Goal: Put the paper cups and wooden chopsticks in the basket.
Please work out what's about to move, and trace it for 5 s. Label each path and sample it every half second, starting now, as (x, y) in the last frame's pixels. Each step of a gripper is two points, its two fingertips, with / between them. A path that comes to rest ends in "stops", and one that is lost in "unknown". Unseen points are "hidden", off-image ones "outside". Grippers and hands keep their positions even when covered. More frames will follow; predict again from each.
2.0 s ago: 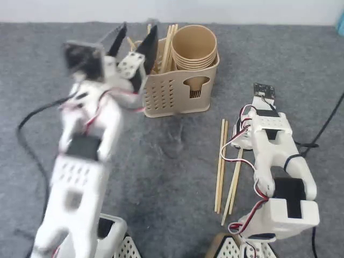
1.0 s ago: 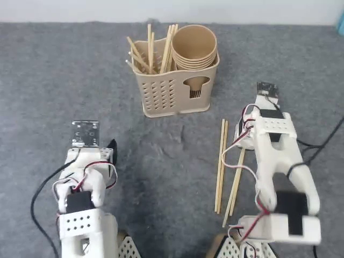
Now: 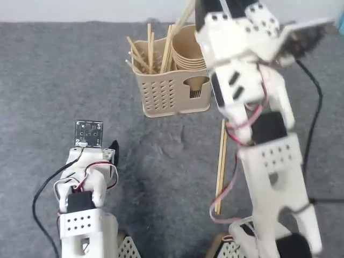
wooden chopstick: (187, 13) (169, 24) (161, 50) (155, 68) stops
wooden chopstick: (190, 11) (171, 22) (163, 49) (158, 69) stops
wooden chopstick: (219, 165) (219, 165) (219, 165) (219, 165) (220, 164) (220, 164) (221, 160) (224, 156) (216, 143) (203, 124) (192, 63)
wooden chopstick: (223, 167) (223, 167) (223, 167) (223, 167) (223, 167) (223, 167) (224, 164) (226, 159) (220, 146) (207, 126) (195, 65)
right gripper: (197, 0)/(204, 0) (178, 0)/(185, 0) (164, 18)/(174, 19) (168, 30)/(185, 29) (188, 79)/(204, 78) (208, 128)/(223, 127) (219, 141)/(231, 140) (225, 129)/(234, 130) (216, 117)/(225, 119) (202, 105)/(212, 107) (191, 55)/(204, 56)

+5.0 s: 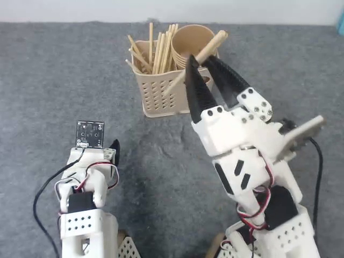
wooden chopstick: (192, 63) (158, 30) hidden hidden (172, 77) stops
wooden chopstick: (195, 65) (161, 31) hidden hidden (173, 80) stops
left gripper: (93, 141)/(117, 139) (93, 141)/(117, 139) (93, 141)/(117, 140) (93, 141)/(117, 140) (93, 141)/(117, 140) (94, 141)/(117, 140) (94, 141)/(117, 140) (99, 146)/(122, 147) (95, 152)/(111, 152) (96, 156)/(104, 156) (100, 157)/(104, 158)
right gripper: (191, 55)/(204, 56) (158, 6)/(170, 7) (166, 21)/(185, 18) (200, 47)/(216, 44) (252, 80)/(258, 79) (270, 125)/(275, 125) (269, 138)/(273, 138) (261, 163)/(265, 163) (260, 166)/(264, 166) stops

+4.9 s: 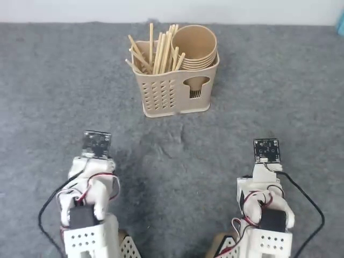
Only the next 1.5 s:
left gripper: (101, 156)/(106, 157) (95, 160)/(99, 160) (104, 161)/(108, 161) (107, 161)/(111, 162)
right gripper: (259, 168)/(263, 168) (261, 168)/(265, 168) (261, 168)/(265, 168) (267, 169)/(270, 169)

